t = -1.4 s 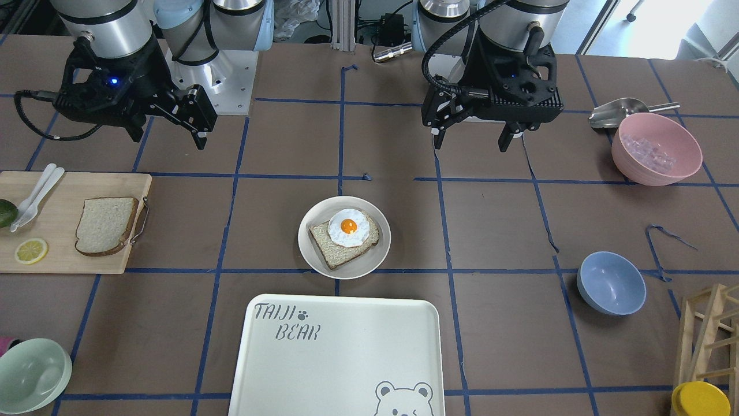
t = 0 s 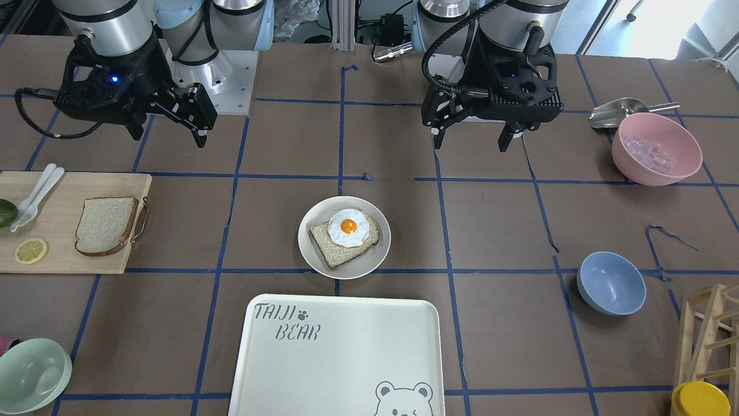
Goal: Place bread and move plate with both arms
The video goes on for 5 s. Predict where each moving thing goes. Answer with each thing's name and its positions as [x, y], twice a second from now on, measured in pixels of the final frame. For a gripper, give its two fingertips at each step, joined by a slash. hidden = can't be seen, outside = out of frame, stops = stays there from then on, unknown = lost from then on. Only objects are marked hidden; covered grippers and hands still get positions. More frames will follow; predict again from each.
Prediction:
robot's right gripper: [201, 144]/[143, 137] [202, 144]/[144, 137] [202, 144]/[144, 137] [202, 144]/[144, 137] [202, 144]/[144, 137] [204, 146]/[147, 139] [205, 166]/[151, 159] [181, 194]/[130, 185] [153, 222]/[113, 215] [137, 232]/[112, 227] [134, 238]/[110, 232]

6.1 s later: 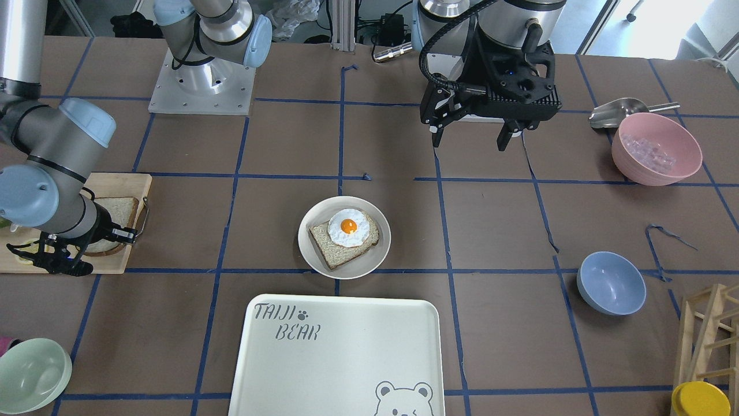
plain bread slice: [106, 225] [105, 225] [103, 225] [110, 218] [119, 208] [184, 209] [260, 211] [315, 214] [338, 217] [346, 222] [349, 229]
robot's right gripper: [128, 239]/[107, 234] [122, 238]/[117, 237] [116, 237]/[113, 236] [111, 232]/[110, 231] [125, 216]/[124, 216] [167, 202]/[165, 201] [266, 209]/[265, 209] [321, 221]/[320, 220] [340, 224]/[339, 223] [346, 229]/[346, 228] [356, 246]/[335, 231]

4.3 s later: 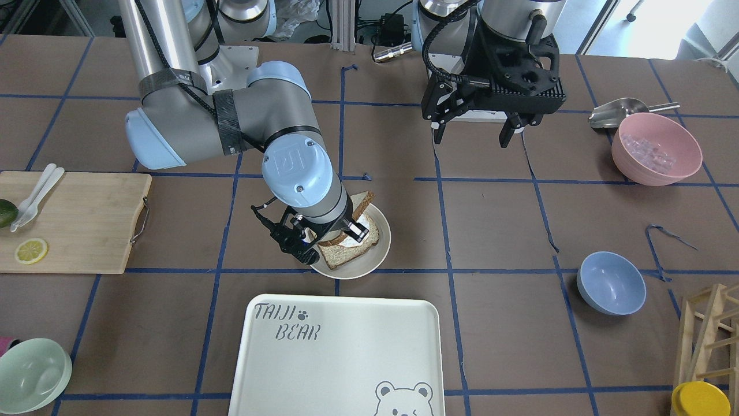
plain bread slice: [345, 220] [348, 226] [350, 232] [352, 239] [352, 239] [352, 239] [352, 239] [352, 239] [354, 241] [355, 244] [355, 256]
round white plate: [344, 237] [344, 237] [344, 237] [344, 237] [344, 237] [344, 237] [344, 237] [344, 237] [346, 239] [348, 241] [348, 254]
bread slice with egg topping: [343, 239] [343, 239] [343, 239] [343, 239] [343, 239] [343, 239] [343, 239] [343, 239] [344, 241] [346, 244] [345, 256]
robot's left gripper: [499, 143]/[439, 140] [499, 143]/[439, 140] [498, 144]/[438, 141] [496, 146]/[437, 143] [484, 165]/[431, 163] [453, 211]/[410, 208] [430, 230]/[392, 226] [425, 239]/[391, 236] [417, 242]/[394, 240] [403, 240]/[401, 240] [398, 241]/[397, 240]
robot's right gripper: [345, 225]/[344, 224] [352, 238]/[343, 232] [339, 249]/[311, 234] [277, 209]/[228, 200] [202, 178]/[142, 168] [205, 169]/[145, 163] [205, 163]/[145, 157] [198, 156]/[137, 150] [204, 144]/[144, 138] [206, 152]/[148, 146] [206, 151]/[147, 145]

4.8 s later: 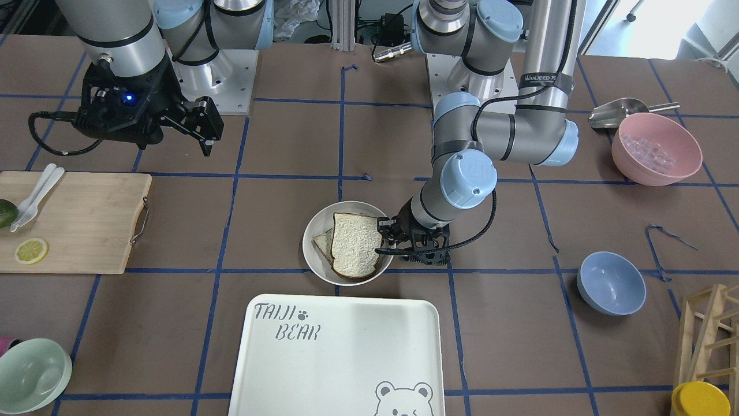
plain bread slice: [356, 245] [355, 279] [354, 314] [353, 357] [353, 361] stops
round white plate: [349, 243] [346, 277] [344, 312] [343, 354] stops
bread slice with egg topping: [346, 245] [343, 280] [341, 315] [340, 357] stops
robot's left gripper: [400, 240]/[398, 240] [398, 250]/[396, 250] [399, 298]/[398, 298] [398, 338]/[396, 338] [396, 341]/[395, 342] [407, 336]/[389, 337] [432, 274]/[387, 275] [451, 181]/[400, 176] [488, 123]/[435, 120] [518, 127]/[462, 127] [524, 143]/[466, 141]

